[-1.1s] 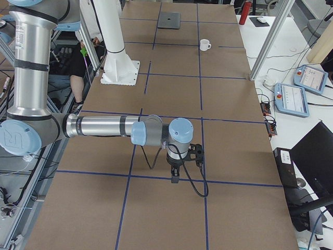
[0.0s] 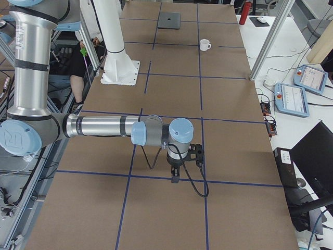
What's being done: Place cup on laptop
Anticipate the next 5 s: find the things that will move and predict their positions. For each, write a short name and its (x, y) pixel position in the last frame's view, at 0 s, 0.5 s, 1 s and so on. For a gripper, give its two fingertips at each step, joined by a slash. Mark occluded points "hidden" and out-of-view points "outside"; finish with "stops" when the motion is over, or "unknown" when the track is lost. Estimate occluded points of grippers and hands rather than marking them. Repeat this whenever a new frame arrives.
white cup: (205, 45) (205, 45) (205, 45) (205, 45) (205, 44) (205, 40) (206, 36) (200, 21) (187, 8) (175, 7) (171, 10)
right gripper: outside outside (208, 29)/(208, 27) (209, 40)/(209, 38) (210, 48)/(210, 46) (210, 44)/(210, 42) (211, 39)/(211, 38) (205, 24)/(205, 23) (192, 12)/(192, 11) (180, 10)/(180, 9) (175, 13)/(175, 12)

